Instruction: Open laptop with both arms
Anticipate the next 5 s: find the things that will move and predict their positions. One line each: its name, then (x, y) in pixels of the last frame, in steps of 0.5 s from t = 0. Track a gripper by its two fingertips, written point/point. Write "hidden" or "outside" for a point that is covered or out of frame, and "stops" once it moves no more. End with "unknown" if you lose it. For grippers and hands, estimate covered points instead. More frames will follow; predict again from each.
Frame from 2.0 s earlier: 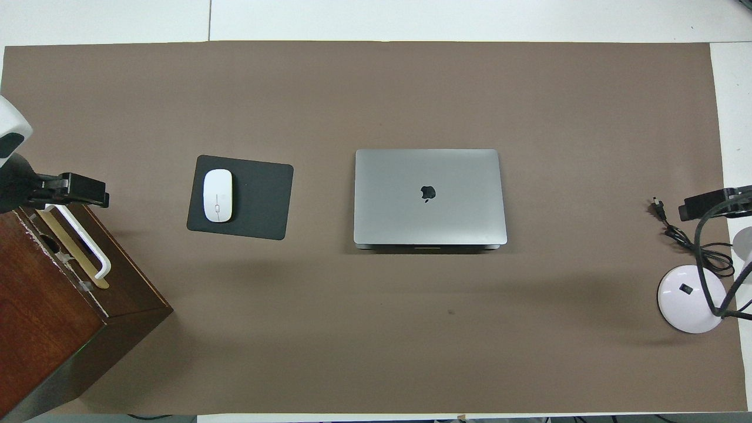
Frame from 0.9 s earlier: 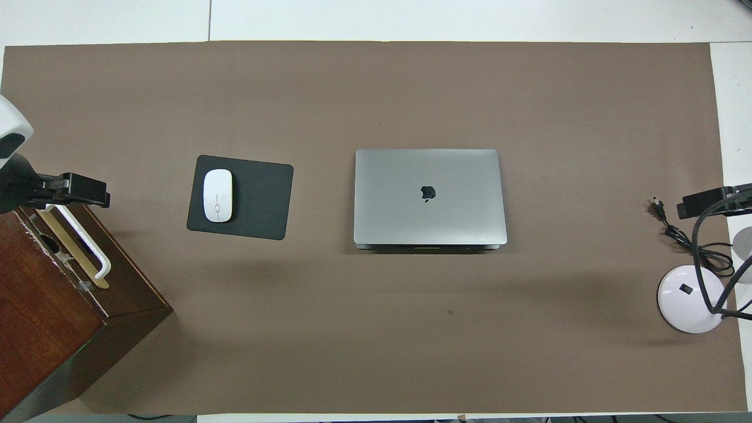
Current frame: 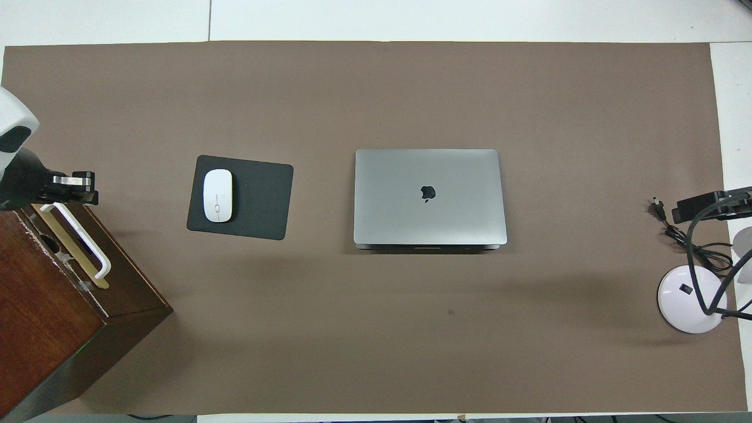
robot's left gripper: (93, 197)/(92, 197) (123, 194)/(123, 194) (184, 208)/(184, 208) (239, 245)/(239, 245) (283, 273)/(283, 272) (305, 286)/(304, 286) (336, 282)/(336, 282) (350, 278)/(349, 278) (356, 277)/(356, 277) (366, 266)/(366, 266) (368, 260)/(367, 259)
robot's right gripper: (741, 210)/(678, 215) (740, 195)/(677, 200) (690, 172)/(636, 169) (569, 185)/(530, 169) (484, 220)/(452, 197) (453, 244)/(426, 220) (436, 255)/(411, 232) stops

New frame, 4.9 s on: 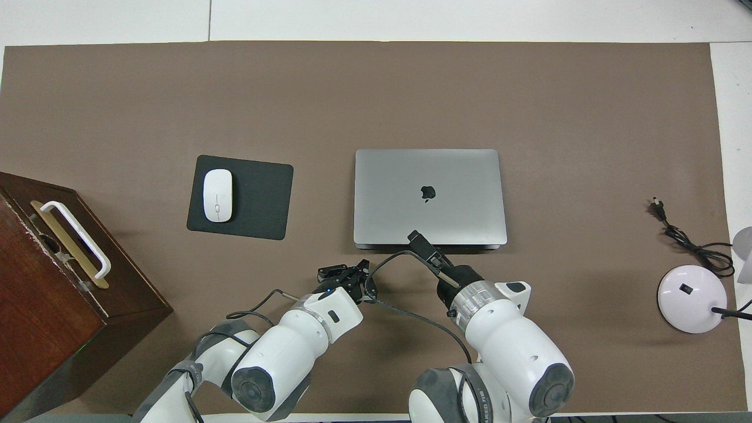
robot's right gripper: (436, 258)/(412, 235) (435, 261)/(411, 237) (435, 261)/(410, 237) (434, 260)/(410, 236) (435, 258)/(411, 234) (435, 258)/(411, 234) (436, 254)/(412, 229) (437, 252)/(413, 228) (435, 257)/(411, 232) (434, 257)/(410, 233) (427, 247)/(402, 222)

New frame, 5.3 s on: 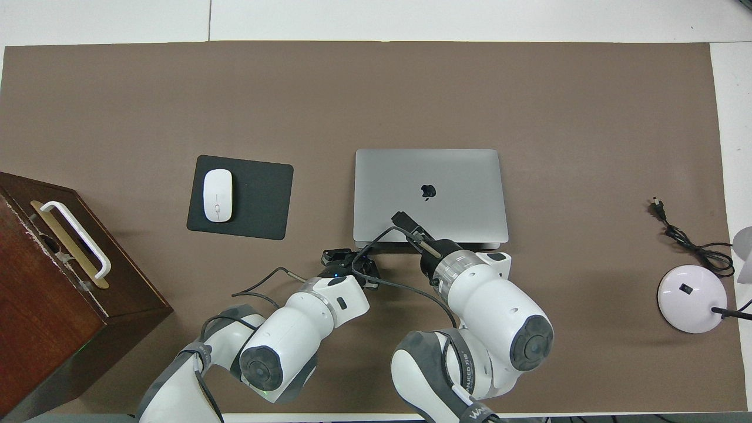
silver laptop: (430, 199) (430, 199) (431, 199) (431, 198) (430, 196) (430, 192) (430, 184) stops
robot's right gripper: (421, 242)/(396, 216) (416, 234)/(392, 207) (411, 217)/(387, 188) (415, 193)/(389, 162) (431, 162)/(401, 131) (445, 144)/(412, 114) (460, 130)/(425, 101) (469, 122)/(434, 94) (497, 126)/(458, 105) (561, 119)/(515, 109) (666, 133)/(611, 135)

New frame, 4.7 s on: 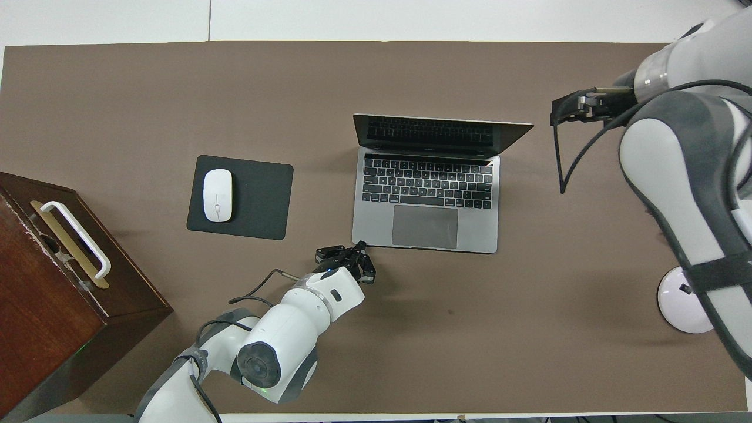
robot's left gripper: (364, 243)/(363, 243) (361, 242)/(360, 242) (340, 263)/(340, 263) (282, 267)/(281, 267) (239, 265)/(229, 265) (191, 246)/(138, 251) (126, 227)/(66, 236) (87, 206)/(24, 219) (99, 205)/(38, 217) stops
robot's right gripper: (604, 122)/(555, 119) (731, 145)/(670, 148) outside/(744, 188) outside/(704, 215) outside/(697, 206) outside/(696, 195) (744, 183)/(684, 184) outside/(693, 169) outside/(691, 173) outside/(695, 171) outside/(697, 172)

